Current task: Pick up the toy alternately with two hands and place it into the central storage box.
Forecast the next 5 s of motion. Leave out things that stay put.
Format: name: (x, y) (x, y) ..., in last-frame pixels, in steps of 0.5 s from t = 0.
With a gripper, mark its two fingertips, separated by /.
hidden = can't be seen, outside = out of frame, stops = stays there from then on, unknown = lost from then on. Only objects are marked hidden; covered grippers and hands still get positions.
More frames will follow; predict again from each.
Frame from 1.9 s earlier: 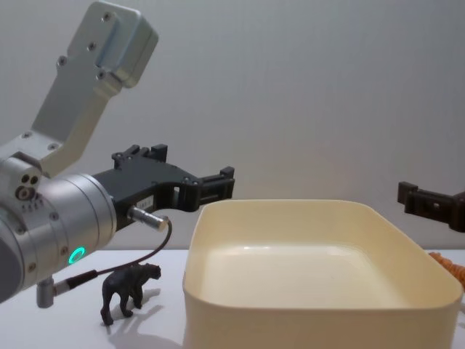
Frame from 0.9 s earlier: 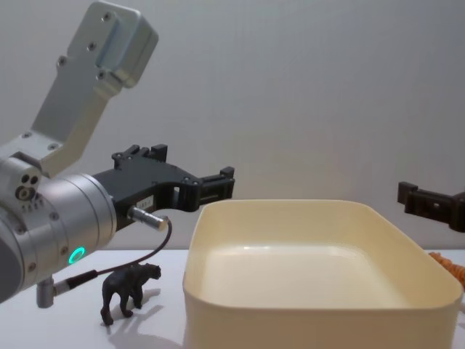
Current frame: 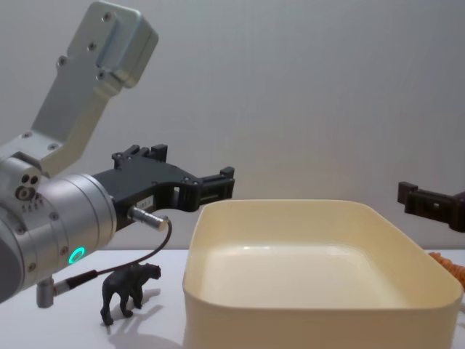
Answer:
robot's right gripper: (400, 189)/(464, 178) (416, 195)/outside outside outside outside outside outside outside outside outside (452, 178)/outside

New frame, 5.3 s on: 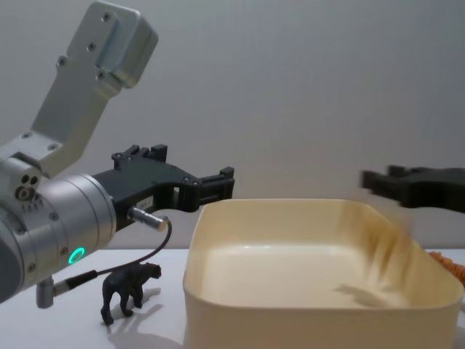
orange tiger toy: (459, 277) (459, 277) (459, 277) (459, 277) (459, 277) (459, 277) (460, 277) (461, 278) hidden (432, 201) (355, 276)
tan lion toy: (379, 238) (335, 288) (304, 308) stops
robot's right gripper: (369, 176)/(390, 171) (309, 174)/(349, 166) (380, 174)/(427, 166) outside outside (455, 288)/outside (440, 290)/outside outside outside (432, 210)/(445, 204) (354, 204)/(368, 198)

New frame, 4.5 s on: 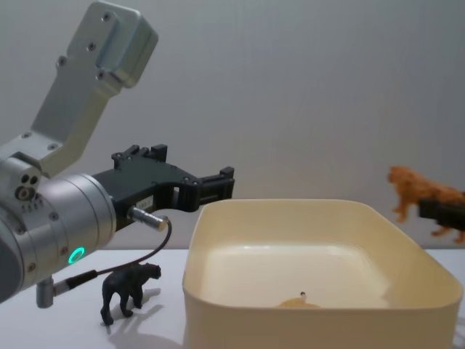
black panther toy: (129, 289) (129, 289) (129, 289) (129, 289) (129, 289) (129, 289) (128, 289) (125, 288) (122, 287) (131, 258) (140, 230)
orange tiger toy: (432, 201) (349, 281) (353, 292) (355, 300) stops
robot's left gripper: (159, 156)/(221, 179) (159, 156)/(221, 179) (159, 156)/(221, 179) (159, 157)/(221, 179) (132, 171)/(197, 186) (117, 214)/(179, 225) (101, 253)/(159, 264) (91, 279)/(146, 287) (101, 288)/(133, 292) (101, 271)/(120, 274) (122, 232)/(140, 238)
robot's right gripper: (426, 207)/(438, 201) (349, 205)/(365, 198) (327, 204)/(360, 191) (393, 170)/(434, 160) (429, 151)/outside (441, 145)/outside (443, 144)/outside stops

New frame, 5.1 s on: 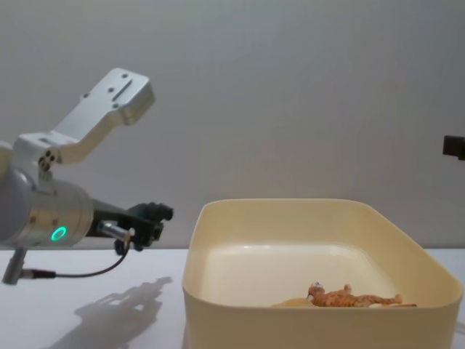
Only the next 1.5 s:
black panther toy: (142, 224) (179, 240) (217, 256) (255, 273)
robot's left gripper: (130, 226)/(147, 233) (173, 199)/(188, 210) (212, 171)/(223, 186) (234, 145)/(253, 186)

